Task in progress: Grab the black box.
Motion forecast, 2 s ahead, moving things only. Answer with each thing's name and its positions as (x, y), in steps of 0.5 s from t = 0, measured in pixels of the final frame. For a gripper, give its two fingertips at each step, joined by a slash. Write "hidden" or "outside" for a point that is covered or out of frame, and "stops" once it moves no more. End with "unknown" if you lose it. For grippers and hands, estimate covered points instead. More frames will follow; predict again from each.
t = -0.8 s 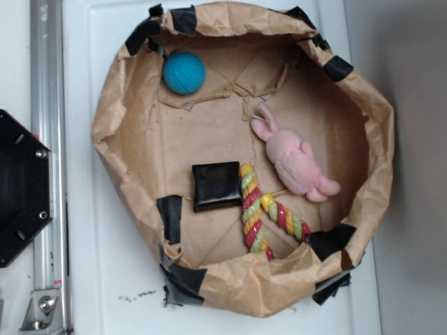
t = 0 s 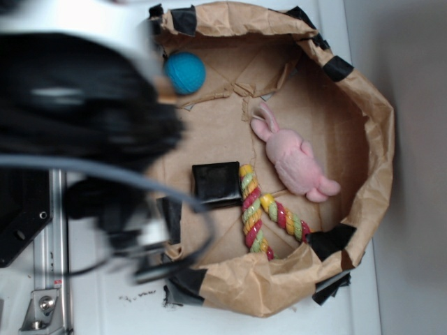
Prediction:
pink plush bunny: (294, 158) (294, 158) (290, 162) (286, 166) (286, 166)
robot gripper: (98, 157)/(164, 150) (183, 167)/(245, 162) (197, 178)/(250, 170) (190, 153)/(237, 146) (175, 105)/(223, 98)

